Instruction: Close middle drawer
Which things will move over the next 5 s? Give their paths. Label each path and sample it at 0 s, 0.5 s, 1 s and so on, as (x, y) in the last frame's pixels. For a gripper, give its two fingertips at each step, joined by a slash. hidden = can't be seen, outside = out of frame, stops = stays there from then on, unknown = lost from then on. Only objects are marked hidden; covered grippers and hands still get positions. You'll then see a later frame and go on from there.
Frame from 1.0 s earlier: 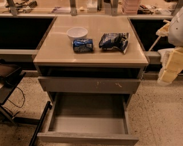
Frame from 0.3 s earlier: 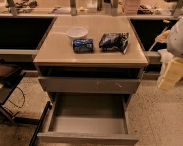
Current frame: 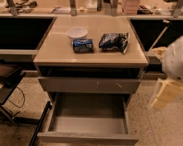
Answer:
robot gripper: (150, 50)/(151, 109) (131, 75)/(127, 133) (118, 102)/(114, 145) (119, 110)/(114, 145) (119, 115)/(114, 145) outside outside outside outside outside outside

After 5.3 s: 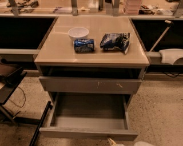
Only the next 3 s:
gray drawer: (90, 116) (90, 111) (90, 105) (90, 102) (90, 102) (90, 98) (90, 95)
robot gripper: (108, 138)/(97, 145) (106, 131)/(95, 145) (104, 123)/(93, 145) (104, 117)/(92, 143) (106, 115)/(93, 139) (107, 109)/(94, 132) (108, 104)/(94, 125)

